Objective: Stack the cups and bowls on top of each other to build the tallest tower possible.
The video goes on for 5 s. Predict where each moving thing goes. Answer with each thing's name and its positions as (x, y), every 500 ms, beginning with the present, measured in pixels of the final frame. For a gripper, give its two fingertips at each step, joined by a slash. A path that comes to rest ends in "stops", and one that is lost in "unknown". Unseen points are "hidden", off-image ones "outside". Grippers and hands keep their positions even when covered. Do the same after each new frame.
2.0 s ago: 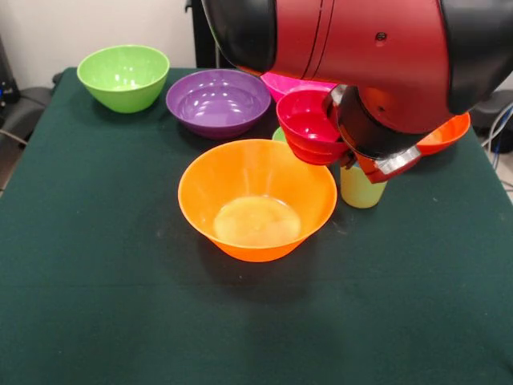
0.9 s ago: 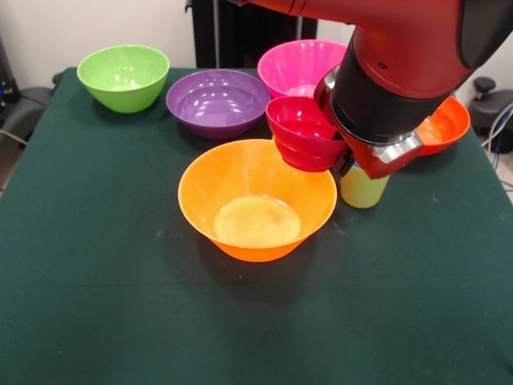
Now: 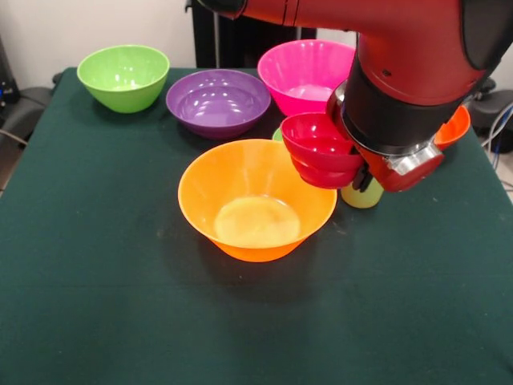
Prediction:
small red bowl: (325, 149) (339, 153) (360, 147) (379, 137) (400, 117) (402, 97) (390, 86) (377, 82) (372, 86) (369, 106) (368, 121)
gripper: (353, 181)/(353, 181) (363, 189)/(363, 189) (386, 184)/(386, 184) (405, 177)/(405, 177) (423, 157)/(423, 157) (432, 134)/(432, 134) (416, 124)/(416, 124) (394, 119)/(394, 119) (386, 118)/(386, 118) (383, 135)/(383, 135) (382, 153)/(382, 153)

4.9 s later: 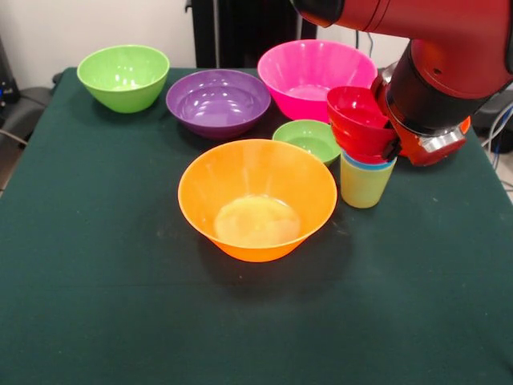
small red bowl: (369, 121) (367, 119) (369, 117) (385, 117) (408, 116) (415, 115) (410, 113) (403, 111) (396, 111) (379, 115) (368, 120)
gripper: (382, 154)/(382, 154) (381, 155)/(381, 155) (377, 147)/(377, 147) (396, 148)/(396, 148) (430, 147)/(430, 147) (433, 147)/(433, 147) (427, 143)/(427, 143) (415, 141)/(415, 141) (412, 141)/(412, 141) (391, 143)/(391, 143) (374, 152)/(374, 152)

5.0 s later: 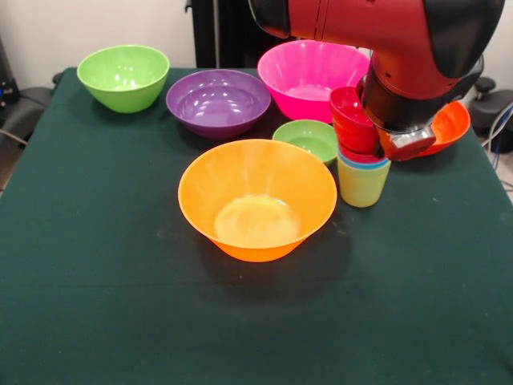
small red bowl: (368, 120) (358, 124) (353, 125) (353, 124) (355, 124) (356, 124) (358, 121) (363, 120) (365, 120) stops
gripper: (374, 151)/(374, 151) (369, 155)/(369, 155) (362, 156)/(362, 156) (362, 156)/(362, 156) (365, 155)/(365, 155) (366, 155)/(366, 155) (368, 152)/(368, 152) (372, 150)/(372, 150) (374, 150)/(374, 150) (373, 152)/(373, 152) (374, 155)/(374, 155)

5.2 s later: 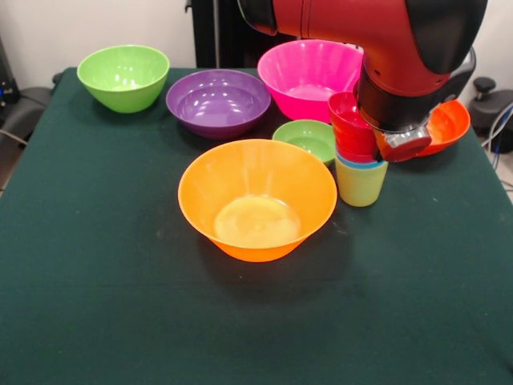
gripper: (374, 155)/(374, 155) (376, 154)/(376, 154) (382, 152)/(382, 152) (384, 153)/(382, 148) (386, 162)/(375, 137) (384, 161)/(373, 136) (378, 162)/(367, 136) (363, 167)/(353, 140) (362, 165)/(351, 138) (363, 162)/(353, 136) (380, 148)/(368, 121)

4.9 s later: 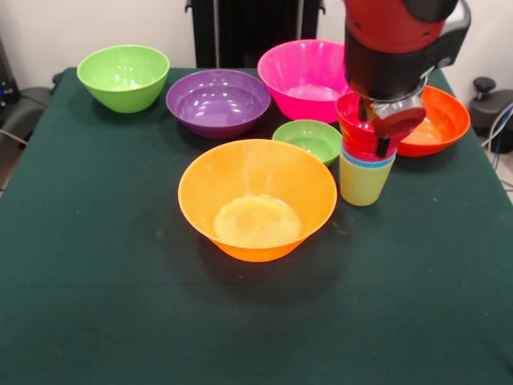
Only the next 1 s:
gripper: (376, 151)/(364, 124) (395, 135)/(381, 108) (340, 140)/(329, 111)

